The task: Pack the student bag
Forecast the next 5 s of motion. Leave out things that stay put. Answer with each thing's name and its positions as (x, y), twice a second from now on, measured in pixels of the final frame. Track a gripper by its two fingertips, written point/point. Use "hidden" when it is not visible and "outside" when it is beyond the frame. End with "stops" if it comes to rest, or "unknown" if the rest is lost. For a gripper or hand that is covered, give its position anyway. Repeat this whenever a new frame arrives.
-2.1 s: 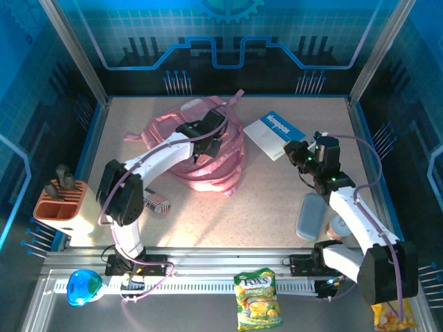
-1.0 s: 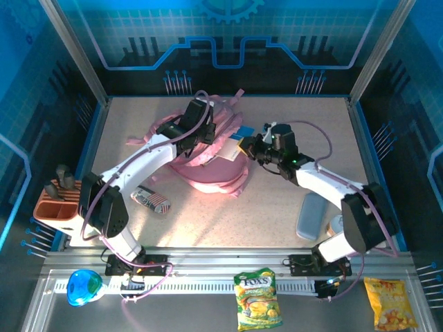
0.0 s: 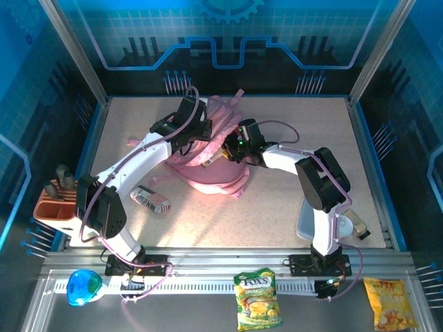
pink backpack: (205, 144) (206, 144) (211, 142) (212, 141) (212, 141) (212, 141) (211, 141) (216, 139) (220, 138) stops
robot's left gripper: (204, 127)/(205, 127) (210, 127)/(210, 127) (222, 134)/(233, 134) (173, 154)/(184, 146) (167, 163)/(173, 152) (172, 161)/(174, 157) (174, 154)/(174, 154) (185, 160)/(185, 159) (190, 161)/(190, 161) (193, 161)/(193, 161) (194, 161)/(194, 161)
robot's right gripper: (217, 144)/(221, 151) (244, 146)/(250, 158) (267, 146)/(277, 160) (262, 150)/(276, 165) (252, 148)/(268, 163) (244, 150)/(261, 162) (216, 170)/(234, 175) (226, 163)/(245, 164) (204, 181)/(218, 176) (196, 179)/(205, 177) (204, 173)/(211, 172)

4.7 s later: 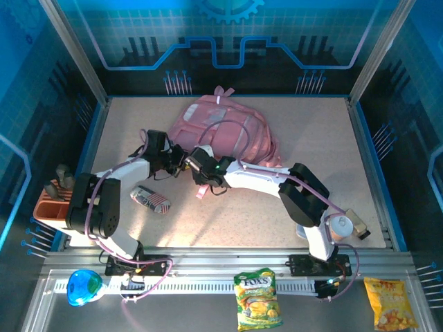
pink backpack: (223, 138) (223, 138) (223, 137) (223, 137) (223, 137) (223, 137) (221, 137) (217, 136) (210, 136) (201, 137) (200, 137)
robot's left gripper: (194, 161)/(194, 161) (194, 161)/(194, 161) (194, 160)/(194, 160) (194, 160)/(194, 160) (194, 160)/(194, 160) (192, 159)/(192, 159) (190, 158)/(190, 158) (185, 155)/(185, 155) (169, 158)/(173, 148) (169, 175)/(173, 162) (182, 176)/(184, 167)
robot's right gripper: (200, 174)/(208, 172) (205, 172)/(212, 171) (206, 168)/(210, 167) (203, 168)/(208, 166) (209, 169)/(211, 168) (230, 173)/(235, 172) (229, 171)/(230, 171) (244, 173)/(245, 173) (232, 172)/(233, 172) (196, 177)/(196, 177) (196, 179)/(196, 178)

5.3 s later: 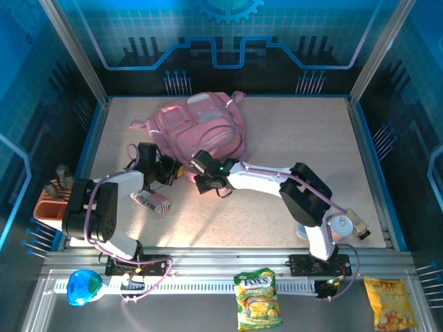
pink backpack: (200, 137) (200, 136) (201, 136) (204, 136) (230, 142) stops
robot's left gripper: (183, 169)/(183, 168) (184, 168)/(184, 168) (183, 169)/(183, 169) (187, 165)/(187, 165) (191, 153)/(192, 152) (170, 158)/(179, 148) (184, 169)/(195, 159) (192, 167)/(192, 167) (192, 165)/(192, 165) (189, 163)/(189, 163) (189, 162)/(190, 161)
robot's right gripper: (205, 181)/(205, 181) (236, 168)/(236, 168) (232, 169)/(234, 168) (244, 168)/(244, 168) (235, 187)/(235, 186) (205, 182)/(205, 182) (203, 183)/(203, 182) (216, 185)/(217, 185) (239, 182)/(240, 182) (260, 173)/(261, 173) (270, 162)/(274, 161)

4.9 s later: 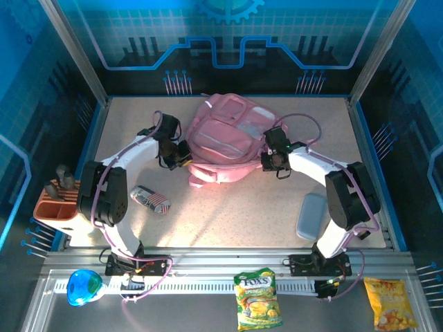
pink backpack: (232, 139) (235, 143) (238, 147) (238, 147) (238, 147) (236, 147) (231, 147) stops
robot's left gripper: (189, 161)/(189, 161) (196, 169)/(197, 169) (202, 174)/(215, 172) (219, 158)/(229, 169) (225, 158)/(228, 167) (227, 155)/(227, 156) (217, 149)/(218, 149) stops
robot's right gripper: (269, 164)/(271, 164) (269, 156)/(284, 158) (272, 153)/(289, 160) (277, 150)/(295, 159) (282, 156)/(300, 165) (269, 151)/(283, 159) (256, 130)/(268, 139) (251, 129)/(261, 137) (257, 132)/(263, 136) (261, 134)/(262, 135) (264, 136)/(264, 136)

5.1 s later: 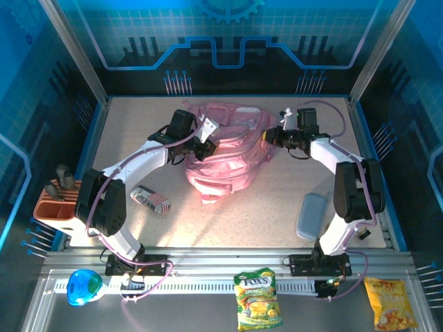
robot's left gripper: (215, 147)/(215, 147) (216, 145)/(216, 145) (223, 143)/(223, 144) (225, 144)/(226, 145) (226, 140)/(227, 141) (227, 141)/(228, 141) (228, 142)/(229, 143) (218, 148)/(228, 153) (221, 167)/(232, 167) (230, 163)/(237, 163) (226, 164)/(226, 164)
robot's right gripper: (263, 137)/(264, 137) (253, 149)/(253, 149) (242, 156)/(242, 156) (230, 161)/(231, 161) (242, 148)/(253, 154) (244, 138)/(251, 150) (243, 130)/(250, 144) (241, 137)/(243, 141) stops

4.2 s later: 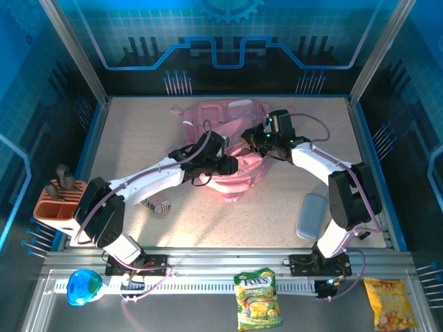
light blue pencil case: (311, 216) (311, 216) (311, 216) (311, 216) (311, 216) (311, 216) (311, 216) (311, 216) (310, 216) (309, 216) (297, 195)
robot's left gripper: (226, 166)/(235, 166) (231, 164)/(233, 164) (219, 165)/(219, 165) (203, 164)/(204, 164) (196, 156)/(197, 156) (194, 145)/(196, 146) (180, 138)/(191, 139) (166, 140)/(187, 139) (165, 138)/(187, 136) (166, 138)/(188, 136) (171, 137)/(192, 135)
robot's right gripper: (241, 138)/(242, 141) (241, 138)/(242, 141) (244, 139)/(246, 141) (249, 138)/(250, 140) (252, 138)/(253, 140) (254, 138)/(256, 141) (248, 137)/(250, 139) (242, 135)/(254, 142) (288, 174)/(310, 182) (296, 202)/(316, 213) (280, 174)/(298, 184)

